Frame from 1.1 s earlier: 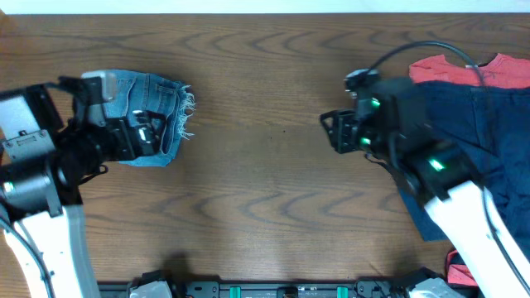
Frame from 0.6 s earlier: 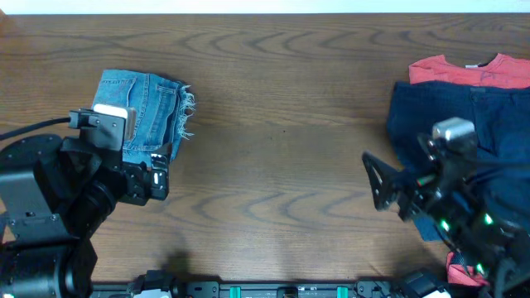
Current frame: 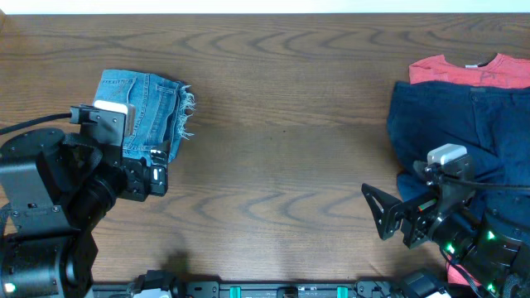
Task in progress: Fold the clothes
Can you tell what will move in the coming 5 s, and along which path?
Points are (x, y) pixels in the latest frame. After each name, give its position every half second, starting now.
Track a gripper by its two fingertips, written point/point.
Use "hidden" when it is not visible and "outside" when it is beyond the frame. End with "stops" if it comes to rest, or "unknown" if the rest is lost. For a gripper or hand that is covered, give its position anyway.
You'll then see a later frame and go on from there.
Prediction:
robot's left gripper: (122, 128)/(179, 141) (122, 128)/(179, 141) (122, 128)/(179, 141) (122, 128)/(179, 141) (122, 128)/(179, 141) (123, 128)/(180, 142) (118, 127)/(179, 140) (125, 157)/(181, 162) (135, 158)/(186, 162) (147, 163)/(194, 167) (150, 167)/(195, 170)
robot's right gripper: (364, 184)/(412, 164) (398, 151)/(455, 142) (388, 171)/(437, 165) (381, 168)/(427, 163) stops

